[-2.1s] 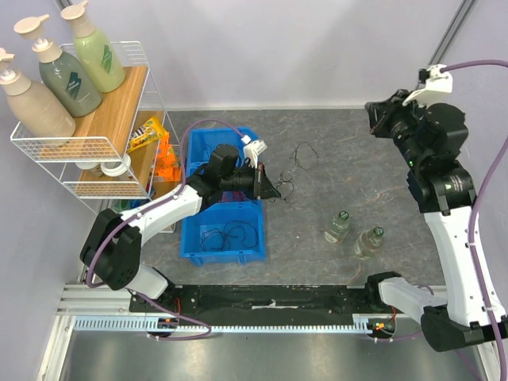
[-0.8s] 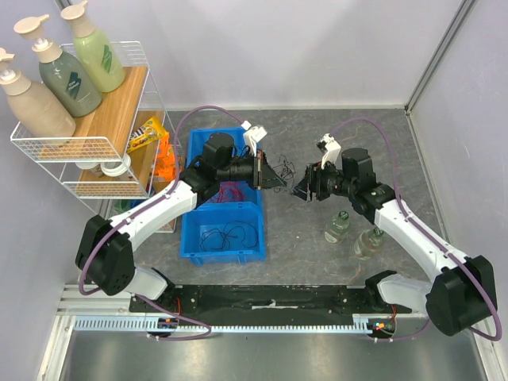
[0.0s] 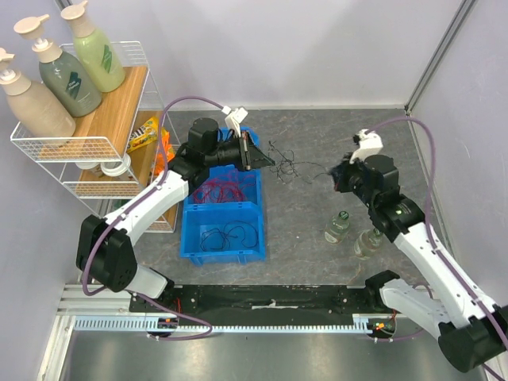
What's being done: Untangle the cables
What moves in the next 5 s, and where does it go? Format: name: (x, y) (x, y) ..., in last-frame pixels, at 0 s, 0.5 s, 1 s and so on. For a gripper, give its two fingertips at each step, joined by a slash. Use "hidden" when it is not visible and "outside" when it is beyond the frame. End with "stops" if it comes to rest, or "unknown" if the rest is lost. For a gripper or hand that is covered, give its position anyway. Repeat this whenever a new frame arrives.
thin black cable: (283, 164) (288, 163) (294, 162) (297, 164) (300, 167) (302, 167) (302, 166) (299, 169) (289, 187) (285, 197) (284, 203)
thin black cable: (297, 167) (300, 161) (304, 154) (297, 143) (298, 140) (300, 139) (300, 139) (301, 139) (318, 117) (351, 97) (386, 80)
robot's left gripper: (274, 163)/(274, 163) (271, 168)/(271, 168) (268, 168)/(273, 170) (282, 175)/(286, 177) (284, 175)/(290, 177) (290, 173)/(299, 177) (288, 162)/(298, 167) (295, 165)/(299, 167) (284, 190)/(284, 190) (276, 204)/(276, 204) (263, 203)/(263, 203)
robot's right gripper: (331, 170)/(331, 170) (359, 156)/(359, 156) (326, 142)/(326, 142) (324, 123)/(324, 123) (324, 117)/(324, 117) (324, 117)/(324, 117) (324, 117)/(324, 117) (324, 117)/(324, 117) (350, 86)/(350, 86) (401, 54)/(401, 54) (424, 51)/(424, 51)

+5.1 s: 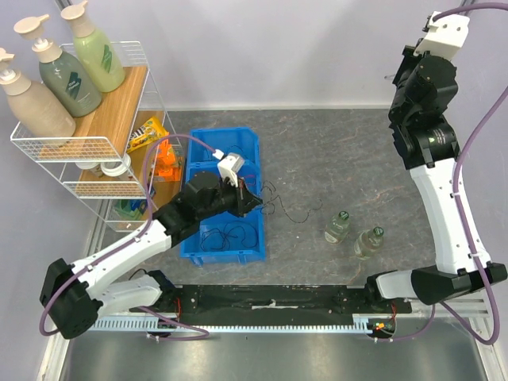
thin black cable: (284, 204) (246, 145) (234, 139) (234, 148) (232, 148) (232, 148) (232, 148) (235, 152) stops
thin black cable: (392, 78) (348, 133) (334, 143) (317, 147) (291, 160) (283, 161) (278, 144) (248, 103) hidden (251, 137) (244, 143)
robot's left gripper: (261, 200)/(261, 200) (236, 127)/(236, 127) (220, 140)/(220, 140) (219, 136)/(233, 135) (283, 167)/(295, 182) (274, 157)/(286, 169) (279, 158)/(279, 158) (246, 123)/(246, 123) (237, 126)/(237, 126) (228, 152)/(229, 152) (223, 130)/(240, 137)
robot's right gripper: (420, 54)/(420, 54) (353, 121)/(353, 121) (356, 119)/(356, 119) (328, 129)/(328, 129) (290, 153)/(290, 153) (287, 154)/(287, 154) (286, 155)/(289, 153) (330, 152)/(356, 150) (328, 170)/(353, 168) stops

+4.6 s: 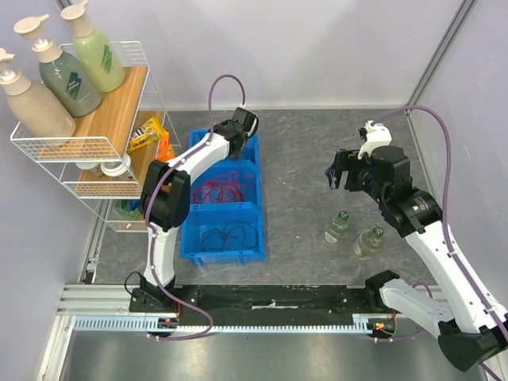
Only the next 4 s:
thin black cable: (251, 137) (242, 145) (246, 148) (246, 149) (246, 149) (245, 150) (240, 152) stops
robot's left gripper: (224, 151)/(231, 154) (224, 123)/(242, 130) (244, 120)/(258, 125) (248, 145)/(257, 148) (252, 143)/(259, 146) (256, 146)/(256, 146) (243, 154)/(243, 154) (218, 148)/(224, 148) (215, 129)/(228, 128)

